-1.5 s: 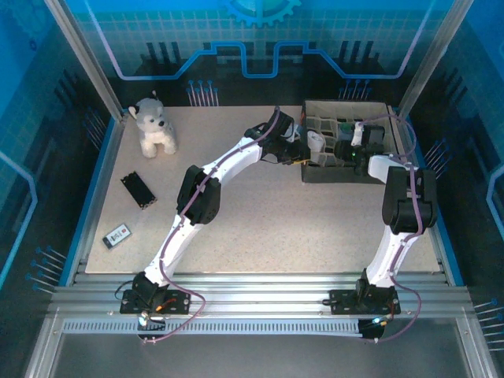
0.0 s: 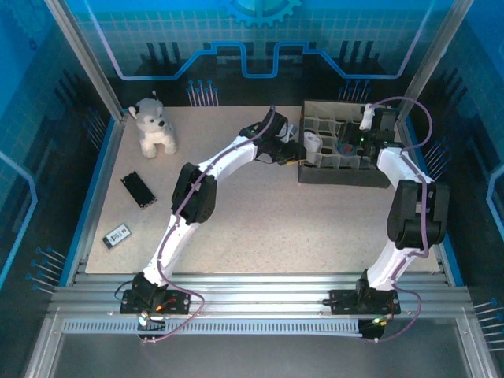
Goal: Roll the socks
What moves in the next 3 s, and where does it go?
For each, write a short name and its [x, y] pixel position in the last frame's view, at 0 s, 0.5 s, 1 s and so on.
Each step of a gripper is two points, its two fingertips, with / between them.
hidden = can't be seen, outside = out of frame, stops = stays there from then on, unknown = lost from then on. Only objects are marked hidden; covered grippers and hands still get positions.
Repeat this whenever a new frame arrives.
robot's left gripper: [296, 161]/[304, 158] [277, 147]/[297, 144] [217, 153]/[242, 158] [173, 186]/[202, 191] [156, 185]/[184, 184] [164, 180]/[191, 180] [163, 176]/[189, 176]
robot's right gripper: [342, 130]/[356, 132] [345, 134]/[366, 134] [347, 171]/[375, 173] [338, 192]/[365, 190] [335, 180]/[361, 178] [328, 176]/[353, 173] [325, 177]/[351, 173]

